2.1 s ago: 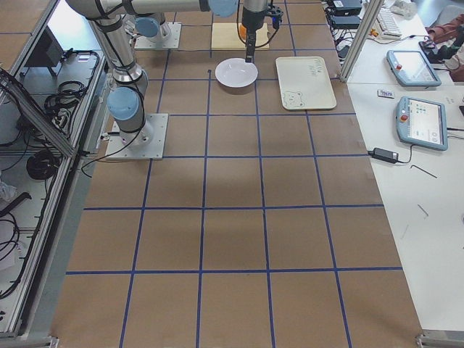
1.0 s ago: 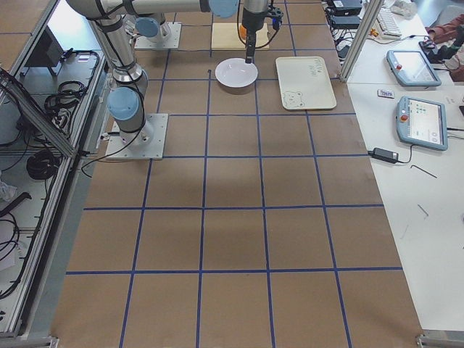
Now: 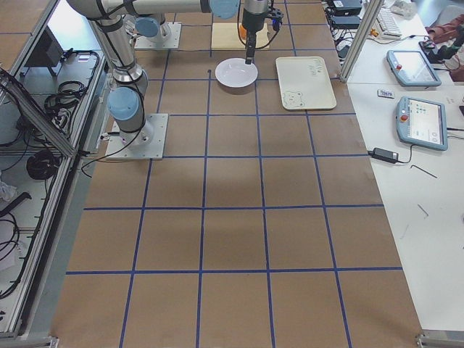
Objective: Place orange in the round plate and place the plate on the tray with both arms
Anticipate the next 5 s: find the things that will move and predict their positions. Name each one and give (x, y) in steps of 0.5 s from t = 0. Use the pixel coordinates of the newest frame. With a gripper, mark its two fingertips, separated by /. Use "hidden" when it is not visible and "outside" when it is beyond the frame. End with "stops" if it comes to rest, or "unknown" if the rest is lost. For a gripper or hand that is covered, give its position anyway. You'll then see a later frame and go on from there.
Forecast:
orange: (244, 31) (244, 31) (244, 31) (244, 31) (244, 31) (244, 31) (244, 34) (241, 49) (239, 63) (238, 71) (238, 72)
robot's left gripper: outside outside outside (250, 11)/(250, 20) (247, 23)/(247, 32) (246, 28)/(245, 36) (247, 31)/(247, 38) (239, 47)/(241, 56) (235, 63)/(239, 72) (245, 48)/(249, 57) (257, 13)/(261, 22)
robot's right gripper: (248, 50)/(248, 64) (248, 50)/(248, 64) (248, 50)/(248, 64) (248, 50)/(248, 64) (248, 51)/(247, 65) (247, 52)/(247, 65) (247, 51)/(247, 65) (247, 52)/(247, 65) (247, 54)/(247, 68) (247, 57)/(247, 71) (250, 70)/(251, 85)

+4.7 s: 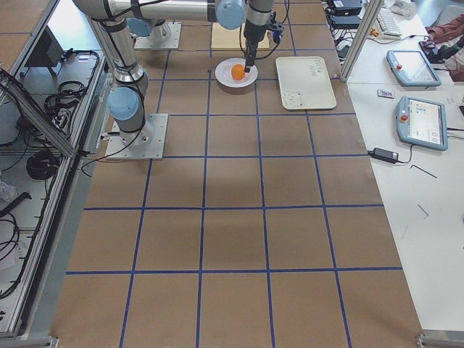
orange: (238, 72) (238, 72) hidden hidden hidden hidden hidden hidden hidden hidden (256, 61)
white round plate: (236, 72) (236, 72) (236, 72) (236, 72) (236, 72) (236, 72) (236, 71) (236, 69) (242, 69) (248, 68) (254, 67)
robot's left gripper: (250, 36)/(254, 45) (258, 4)/(261, 12) outside outside outside outside stops
robot's right gripper: (247, 61)/(246, 75) (253, 74)/(254, 89) (257, 77)/(257, 93) (253, 78)/(254, 95) (250, 75)/(251, 91) (248, 75)/(249, 88) (246, 80)/(247, 85) (247, 80)/(248, 85) (255, 77)/(256, 81) (260, 74)/(260, 76) (266, 69)/(266, 70)

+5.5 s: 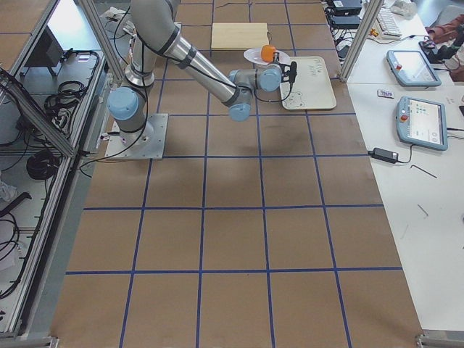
orange: (268, 53) (283, 59) (298, 64) (304, 68) (303, 69) (303, 70) hidden hidden hidden (303, 70) (303, 70)
white round plate: (267, 57) (281, 63) (296, 69) (303, 73) stops
robot's right gripper: (275, 63)/(275, 65) (300, 67)/(300, 69) (312, 74)/(312, 76) (314, 79)/(314, 80) (314, 80)/(314, 86) (323, 74)/(322, 93) (317, 67)/(315, 86) (292, 62)/(289, 79) (267, 56)/(265, 71) (258, 49)/(256, 63) (256, 45)/(254, 59)

